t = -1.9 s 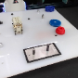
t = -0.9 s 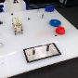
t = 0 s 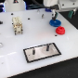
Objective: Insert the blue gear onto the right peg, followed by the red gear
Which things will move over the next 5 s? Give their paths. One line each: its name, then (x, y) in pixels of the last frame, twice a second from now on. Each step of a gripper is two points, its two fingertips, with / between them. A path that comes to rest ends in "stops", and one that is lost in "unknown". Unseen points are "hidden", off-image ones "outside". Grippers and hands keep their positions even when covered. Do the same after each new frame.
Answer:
blue gear: (55, 23) (55, 23) (56, 22) (57, 21) (58, 20) (57, 20) (57, 22) (56, 29) (53, 37) (50, 42) (50, 41)
robot gripper: (54, 20)/(70, 18) (51, 23)/(66, 21) (49, 25)/(64, 23) (51, 23)/(64, 21) (52, 23)/(65, 20) (51, 23)/(65, 20) (49, 25)/(65, 22) (47, 32)/(64, 29) (44, 41)/(62, 37) (41, 45)/(59, 42) (41, 45)/(59, 42)

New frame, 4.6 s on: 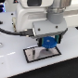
blue gear: (49, 42) (50, 41) (49, 42) (49, 42) (49, 43) (49, 44) (49, 42) (48, 44) (49, 45) (49, 45) (49, 47)
robot gripper: (41, 46)/(58, 43) (41, 45)/(59, 42) (40, 46)/(58, 42) (40, 46)/(58, 43) (41, 46)/(58, 43) (41, 48)/(59, 44) (40, 46)/(58, 43) (39, 48)/(57, 45) (40, 49)/(58, 45) (41, 49)/(58, 46) (40, 51)/(58, 48)

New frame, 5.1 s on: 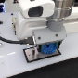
blue gear: (48, 48) (48, 49) stops
red gear: hidden hidden hidden hidden (60, 30) (60, 30) (60, 30) (60, 30) (60, 30) (61, 30) (62, 28)
robot gripper: (40, 52)/(58, 49) (40, 54)/(57, 51) (39, 51)/(59, 48) (38, 43)/(62, 39) (41, 35)/(63, 31) (45, 30)/(65, 27) (49, 27)/(67, 24) (50, 29)/(68, 26) (51, 32)/(69, 29) (53, 33)/(69, 30) (55, 31)/(69, 28)

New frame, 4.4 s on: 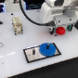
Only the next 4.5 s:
red gear: (60, 30) (62, 28) (63, 26) (65, 24) (60, 27) (56, 30) (53, 33) (52, 36) (51, 39) (50, 41)
robot gripper: (52, 34)/(69, 31) (55, 31)/(69, 29) (57, 29)/(69, 27) (59, 27)/(69, 24) (55, 30)/(66, 28) (50, 34)/(63, 31) (47, 37)/(60, 34) (45, 40)/(59, 37) (44, 43)/(58, 40) (43, 45)/(57, 42)

